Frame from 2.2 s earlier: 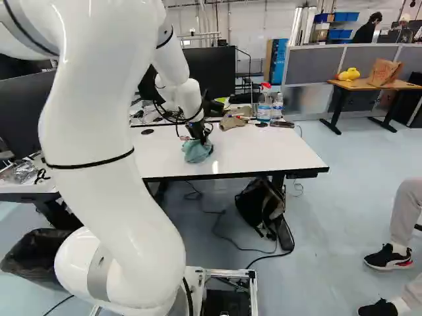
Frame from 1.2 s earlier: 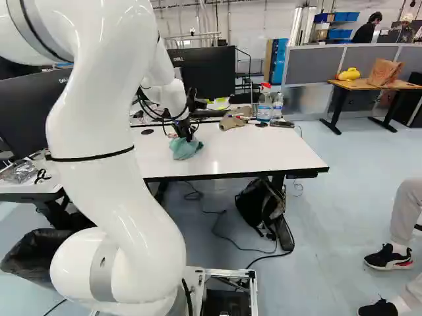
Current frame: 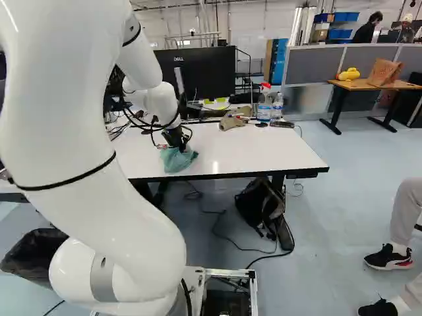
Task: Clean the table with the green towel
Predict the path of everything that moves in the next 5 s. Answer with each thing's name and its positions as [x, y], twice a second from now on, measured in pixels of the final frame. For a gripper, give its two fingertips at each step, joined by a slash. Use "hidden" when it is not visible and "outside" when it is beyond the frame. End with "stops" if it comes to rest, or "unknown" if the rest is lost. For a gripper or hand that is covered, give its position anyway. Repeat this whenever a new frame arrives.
green towel: [177, 159] [171, 156] [161, 155] [156, 156] [159, 154] [162, 152] [171, 150] [183, 147] [190, 147] [191, 151] [191, 155]
robot's right gripper: [182, 154]/[185, 155] [175, 148]/[178, 149] [164, 147]/[168, 148] [154, 151]/[158, 152] [154, 150]/[158, 151] [163, 144]/[166, 145] [174, 142]/[178, 143] [186, 140]/[189, 141] [194, 138]/[197, 139] [194, 144]/[197, 145] [195, 150]/[198, 151]

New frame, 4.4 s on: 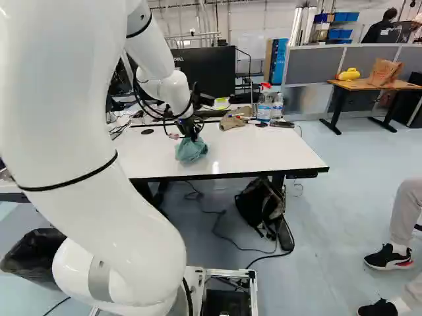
green towel: [191, 150] [191, 155] [191, 155] [195, 154] [198, 152] [201, 148] [197, 146] [191, 151] [191, 156] [194, 158] [199, 155]
robot's right gripper: [194, 143]/[197, 144] [195, 149]/[198, 150] [194, 151]/[197, 152] [195, 153]/[198, 155] [203, 150]/[206, 152] [206, 145]/[209, 146] [201, 143]/[204, 144] [195, 148]/[198, 149] [194, 153]/[196, 154] [199, 156]/[201, 157] [208, 152]/[210, 154]

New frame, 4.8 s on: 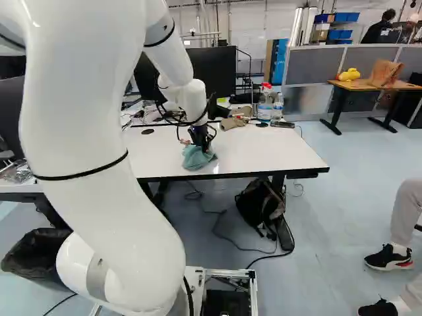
green towel: [198, 157] [200, 153] [202, 148] [198, 148] [192, 150] [192, 155] [191, 157] [189, 154] [182, 152] [172, 152] [165, 154]
robot's right gripper: [205, 154]/[207, 155] [209, 149]/[212, 150] [208, 144]/[211, 145] [200, 143]/[203, 144] [195, 147]/[197, 148] [194, 152]/[197, 153] [199, 155]/[201, 156] [195, 151]/[198, 152] [185, 144]/[188, 145] [175, 145]/[178, 146] [164, 147]/[167, 148]

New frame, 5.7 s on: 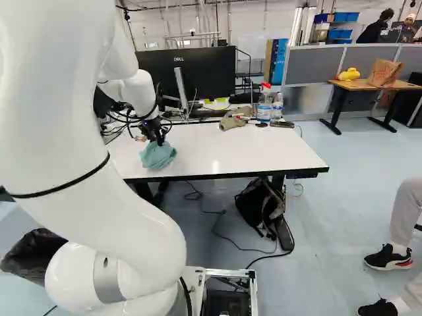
green towel: [158, 155] [160, 151] [169, 141] [180, 137] [191, 135] [202, 133] [212, 130] [222, 128] [231, 126] [240, 125] [244, 126]
robot's right gripper: [161, 148]/[164, 148] [163, 144]/[166, 145] [172, 134]/[175, 135] [183, 131]/[186, 132] [194, 129]/[197, 130] [205, 126]/[207, 128] [215, 124]/[218, 126] [225, 122]/[228, 124] [235, 121]/[237, 122] [244, 119]/[246, 120] [248, 117]/[253, 120]

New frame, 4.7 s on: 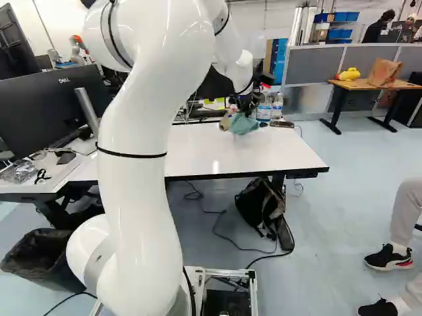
green towel: [243, 124] [244, 128] [244, 132] [245, 136] stops
robot's right gripper: [248, 118]/[250, 119] [245, 114]/[256, 121] [240, 111]/[260, 122] [232, 111]/[252, 122] [223, 113]/[244, 124] [215, 116]/[236, 126] [208, 120]/[231, 130] [205, 126]/[230, 134] [205, 128]/[231, 136] [205, 129]/[230, 137] [204, 131]/[230, 138]

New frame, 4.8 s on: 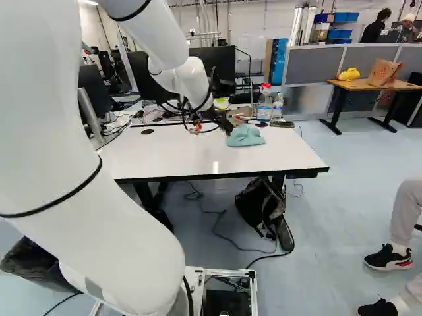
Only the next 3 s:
robot's right gripper: [205, 130]/[230, 137] [203, 133]/[229, 140] [200, 137]/[226, 142] [195, 142]/[222, 145] [189, 146]/[216, 148] [184, 149]/[212, 150] [181, 151]/[210, 151]

